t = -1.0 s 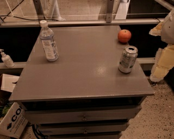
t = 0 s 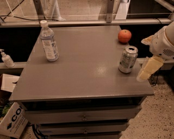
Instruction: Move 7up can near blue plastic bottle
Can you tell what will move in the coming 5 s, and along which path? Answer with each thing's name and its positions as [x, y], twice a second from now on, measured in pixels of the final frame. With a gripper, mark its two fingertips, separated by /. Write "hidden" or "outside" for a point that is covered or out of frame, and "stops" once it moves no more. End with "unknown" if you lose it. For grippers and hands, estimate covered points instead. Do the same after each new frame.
silver 7up can: [128, 59] [128, 59] [128, 59] [128, 59] [127, 59] [125, 58] [120, 55] [120, 54] [111, 52] [94, 47] [79, 43]
robot gripper with yellow fingers: [139, 80]/[142, 42] [136, 75]/[140, 41] [130, 68]/[138, 40] [127, 66]/[133, 44] [125, 65]/[130, 50] [122, 62]/[126, 51] [117, 58]/[122, 48] [117, 58]/[122, 48] [108, 55]/[113, 46] [91, 50]/[96, 41] [76, 47]/[80, 38]

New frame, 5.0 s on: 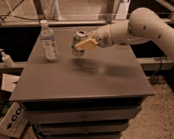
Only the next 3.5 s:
silver 7up can: [79, 43] [71, 45] [67, 47] [65, 49] [63, 51] stops
robot gripper with yellow fingers: [76, 47]/[80, 38] [67, 49]/[72, 39] [63, 51]/[67, 41] [61, 53]/[65, 43] [59, 55]/[63, 45] [65, 56]/[72, 43] [70, 56]/[81, 40] [74, 57]/[86, 38]

